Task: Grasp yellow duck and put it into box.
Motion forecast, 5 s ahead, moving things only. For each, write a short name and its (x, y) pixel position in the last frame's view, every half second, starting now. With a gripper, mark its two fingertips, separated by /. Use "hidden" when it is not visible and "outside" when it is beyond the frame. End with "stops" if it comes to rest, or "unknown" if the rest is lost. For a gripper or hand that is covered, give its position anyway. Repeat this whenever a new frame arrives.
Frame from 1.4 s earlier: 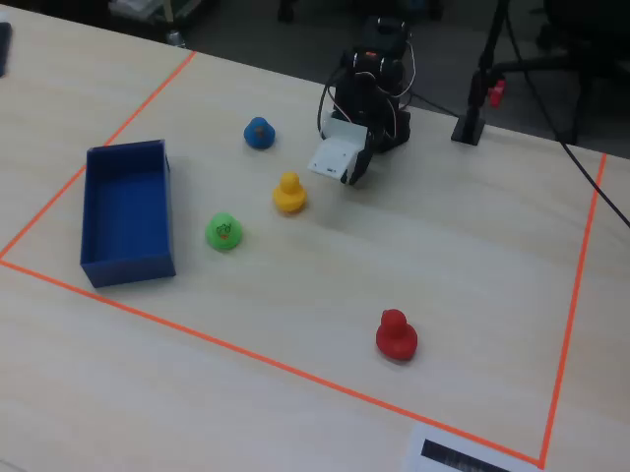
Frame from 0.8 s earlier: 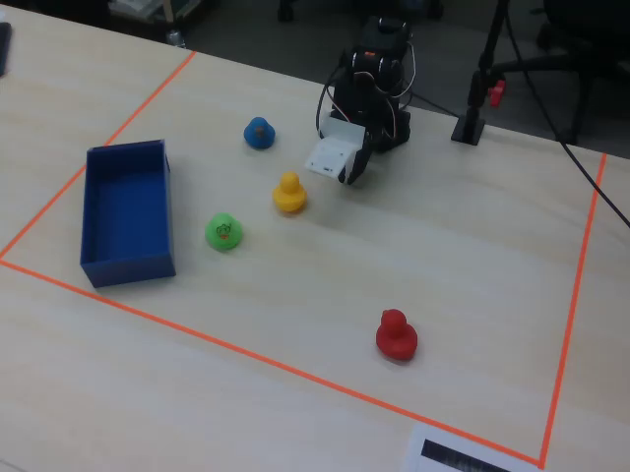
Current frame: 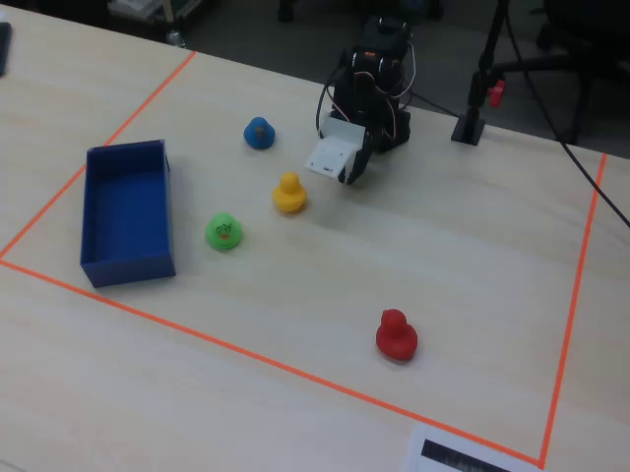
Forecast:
yellow rubber duck: (289, 194) (289, 194) (289, 194) (289, 194) (289, 194) (289, 194) (289, 195) (285, 197) (275, 186) (183, 160) (125, 185)
gripper: (344, 184)/(344, 184) (344, 184)/(344, 184) (344, 184)/(344, 184) (327, 166)/(329, 166) (267, 172)/(286, 187) (274, 181)/(292, 199) (282, 191)/(301, 208) (277, 193)/(293, 209) (269, 188)/(272, 191) (202, 151)/(202, 153) (112, 182)/(110, 184)

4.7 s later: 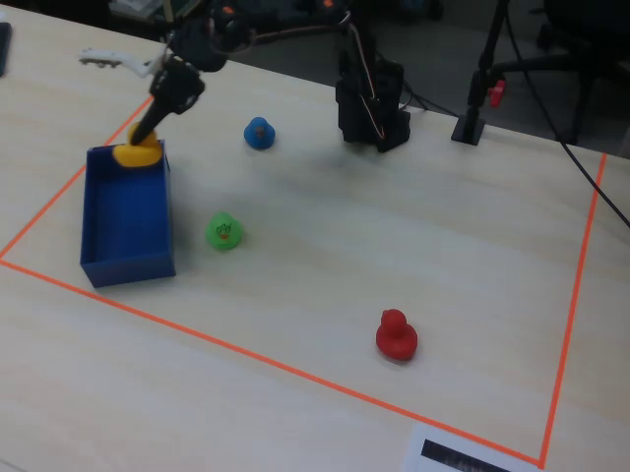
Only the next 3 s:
yellow rubber duck: (139, 148) (120, 199) (124, 208) (134, 216) stops
gripper: (136, 146)/(135, 147) (118, 198)/(117, 201) (120, 199)/(118, 208) (120, 168)/(110, 181) (261, 155)/(261, 155) (333, 172)/(333, 172) (341, 182)/(341, 182)

